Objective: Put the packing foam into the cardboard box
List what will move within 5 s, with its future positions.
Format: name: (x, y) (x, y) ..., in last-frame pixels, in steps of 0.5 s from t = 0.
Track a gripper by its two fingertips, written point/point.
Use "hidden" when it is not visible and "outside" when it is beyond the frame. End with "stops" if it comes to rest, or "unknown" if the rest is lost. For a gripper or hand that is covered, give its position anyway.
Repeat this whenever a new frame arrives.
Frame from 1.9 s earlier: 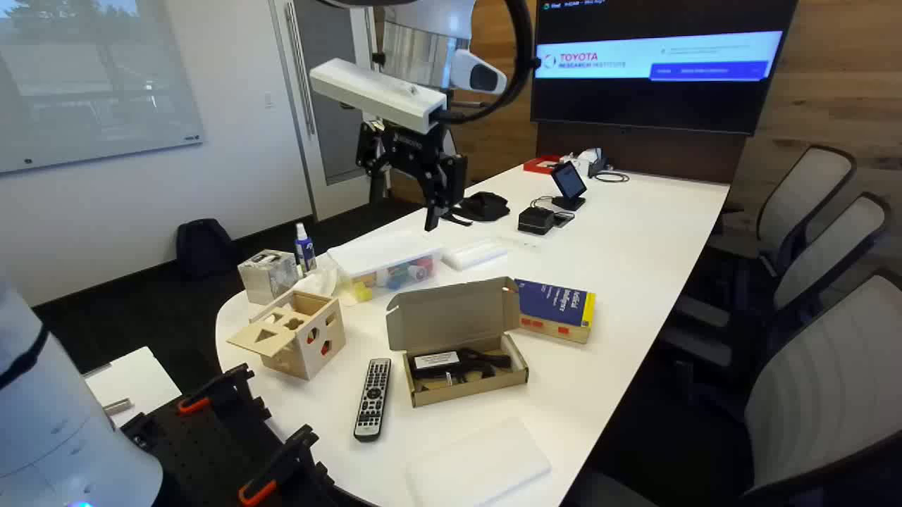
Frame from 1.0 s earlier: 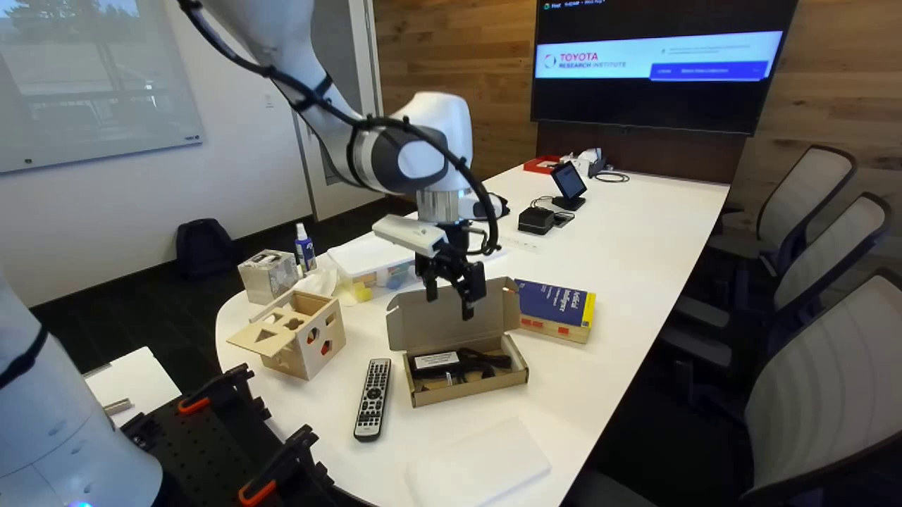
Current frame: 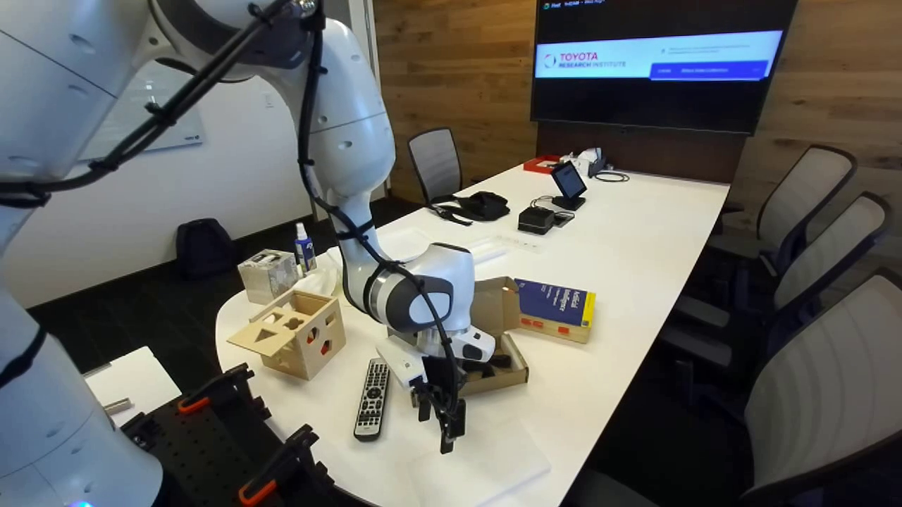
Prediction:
white packing foam: (478, 466) (478, 466) (479, 467) (483, 468) (489, 455) (488, 384) (467, 349) (473, 344) (481, 325) (476, 308) (467, 307)
open cardboard box: (455, 344) (455, 344) (455, 344) (455, 344) (455, 344) (454, 343) (438, 332) stops
gripper: (446, 449)/(425, 421) (464, 467)/(443, 436) (467, 474)/(448, 444) (468, 471)/(456, 453) (473, 457)/(473, 456) (481, 386)/(481, 386) (461, 352)/(461, 352) (467, 349)/(467, 349) (473, 338)/(473, 338) (468, 327)/(468, 327) (448, 351)/(448, 351)

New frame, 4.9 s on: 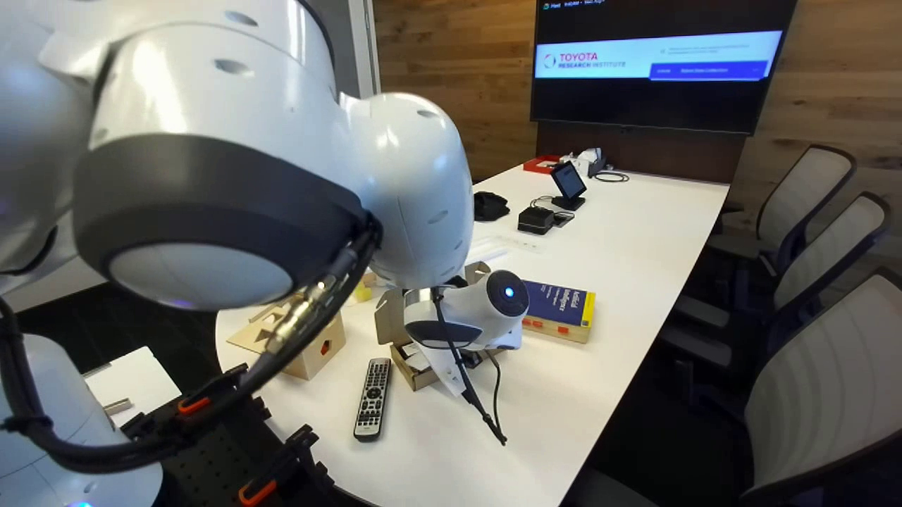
white packing foam: (467, 307) hidden hidden hidden hidden hidden hidden hidden (443, 339) stops

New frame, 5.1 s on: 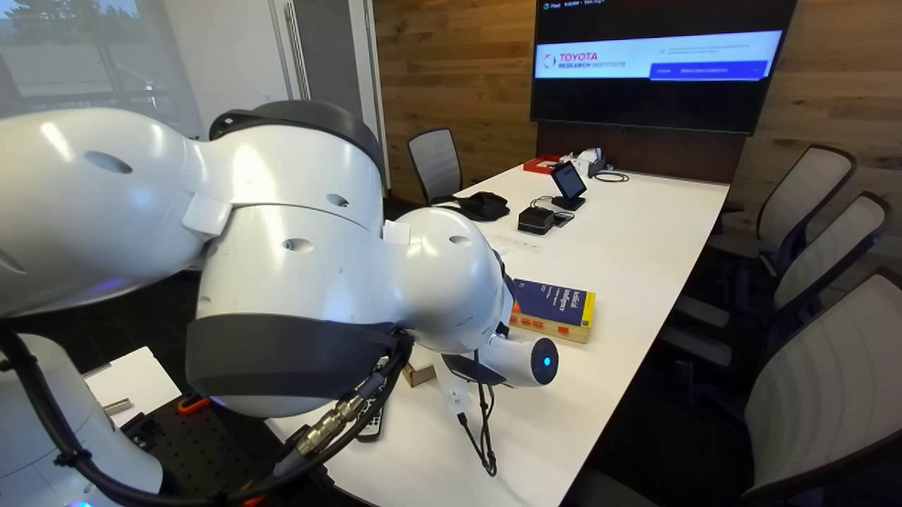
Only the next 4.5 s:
gripper: (441, 355)/(441, 355) (440, 354)/(440, 354) (434, 349)/(434, 349) (433, 347)/(427, 329) (436, 350)/(424, 317) (448, 350)/(433, 317) (451, 341)/(433, 309) (463, 356)/(445, 322) (461, 338)/(439, 309) (454, 288)/(427, 264)

